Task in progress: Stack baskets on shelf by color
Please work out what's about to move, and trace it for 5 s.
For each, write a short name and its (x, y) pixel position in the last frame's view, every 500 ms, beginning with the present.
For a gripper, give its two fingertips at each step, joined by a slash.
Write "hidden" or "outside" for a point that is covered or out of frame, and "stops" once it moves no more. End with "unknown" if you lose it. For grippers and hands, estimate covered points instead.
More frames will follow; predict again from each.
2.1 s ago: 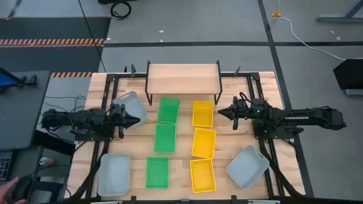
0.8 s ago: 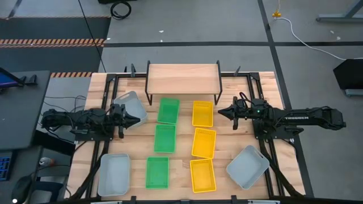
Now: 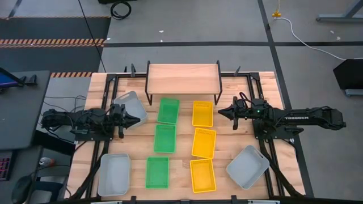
gray plastic basket: (130, 109) (130, 109) (130, 109) (130, 109) (130, 109) (130, 109) (130, 109) (130, 109) (129, 104) (126, 94) (138, 82)
robot's left gripper: (141, 120)/(141, 121) (141, 120)/(141, 121) (138, 108)/(138, 109) (151, 95)/(151, 96) (149, 83)/(149, 85) (138, 101)/(140, 105) (127, 118)/(132, 127) (129, 120)/(135, 128) (127, 124)/(130, 129) (129, 122)/(129, 123) (133, 92)/(133, 93)
robot's right gripper: (218, 111)/(218, 111) (218, 111)/(218, 111) (218, 108)/(218, 108) (218, 94)/(218, 94) (224, 64)/(224, 64) (218, 65)/(218, 65) (204, 88)/(204, 87) (210, 87)/(211, 87) (211, 86)/(211, 86) stops

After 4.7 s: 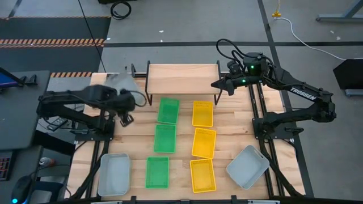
gray plastic basket: (125, 91) (146, 76) (161, 71) (171, 74) (176, 75) stops
robot's left gripper: (128, 109)/(128, 109) (143, 90)/(143, 90) (157, 90)/(157, 91) (169, 89)/(169, 90) (169, 79)/(170, 84) (156, 93)/(157, 98) (158, 123)/(158, 131) (158, 157)/(158, 168) (153, 179)/(153, 190) (153, 184)/(154, 194) (151, 186)/(151, 187)
robot's right gripper: (211, 85)/(211, 85) (211, 83)/(211, 82) (211, 87)/(211, 87) (211, 87)/(211, 86) (210, 86)/(210, 86) (205, 90)/(205, 90) (211, 96)/(212, 95) (216, 103)/(217, 99) (216, 106)/(217, 100) (218, 109)/(219, 103) (218, 109)/(219, 103)

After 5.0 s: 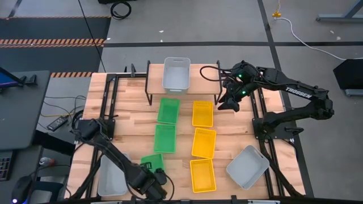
green plastic basket: (154, 170) (155, 158) (172, 126) (170, 84) (151, 65) (145, 74) (150, 73) (156, 76) stops
robot's left gripper: (151, 186)/(151, 187) (151, 171)/(151, 171) (171, 140)/(171, 141) (166, 97)/(166, 97) (150, 73)/(150, 74) (139, 84)/(139, 85) (147, 83)/(147, 84) (152, 85)/(152, 85) (151, 83)/(152, 84) (151, 80)/(152, 85) (150, 71)/(153, 77)

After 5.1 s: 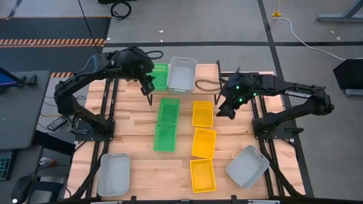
yellow plastic basket: (202, 176) (202, 176) (202, 176) (202, 176) (206, 176) (204, 178) (201, 163) (203, 120) (212, 86) (217, 74) (214, 75)
robot's left gripper: (153, 72)/(156, 78) (177, 83)/(179, 88) (173, 100)/(175, 105) (171, 116)/(172, 122) (177, 125)/(179, 130) (178, 131)/(180, 136) (178, 131)/(179, 137) (177, 133)/(178, 140) (178, 124)/(178, 131) (186, 115)/(187, 121) (188, 103)/(188, 108)
robot's right gripper: (216, 116)/(219, 110) (215, 143)/(215, 135) (211, 170)/(212, 161) (215, 196)/(214, 185) (210, 197)/(208, 186) (208, 194)/(208, 192) (203, 179)/(203, 179) (202, 128)/(202, 128) (210, 97)/(210, 97) (216, 87)/(216, 87) (212, 89)/(212, 88)

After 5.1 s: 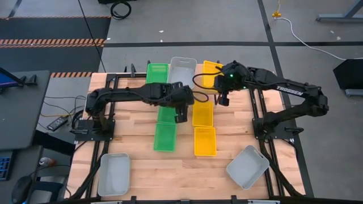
robot's left gripper: (187, 101)/(188, 106) (188, 95)/(189, 100) (189, 94)/(190, 99) (185, 89)/(186, 94) (174, 87)/(175, 93) (177, 87)/(177, 93) (180, 89)/(180, 95) (183, 86)/(183, 90) (185, 85)/(185, 88) (185, 86)/(185, 88) (190, 83)/(191, 85)
robot's right gripper: (212, 89)/(212, 89) (209, 89)/(209, 89) (208, 87)/(208, 86) (209, 87)/(210, 82) (211, 86)/(212, 81) (213, 97)/(214, 91) (213, 100)/(214, 94) (213, 100)/(214, 94) (213, 100)/(214, 94) (213, 99)/(214, 94) (217, 109)/(218, 105)

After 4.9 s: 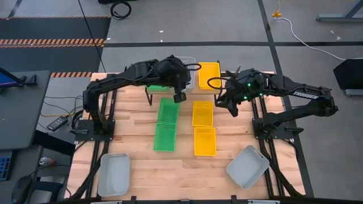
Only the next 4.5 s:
robot's left gripper: (189, 81)/(190, 83) (183, 108)/(183, 111) (162, 130)/(162, 133) (155, 147)/(155, 152) (158, 147)/(158, 154) (159, 148)/(159, 155) (150, 158)/(150, 165) (151, 158)/(151, 165) (152, 157)/(152, 164) (153, 156)/(153, 163)
robot's right gripper: (216, 106)/(216, 101) (217, 123)/(217, 118) (207, 137)/(209, 128) (204, 151)/(206, 141) (208, 164)/(209, 153) (206, 160)/(208, 149) (217, 173)/(220, 163) (230, 187)/(236, 178) (232, 184)/(238, 177) (232, 186)/(235, 181)

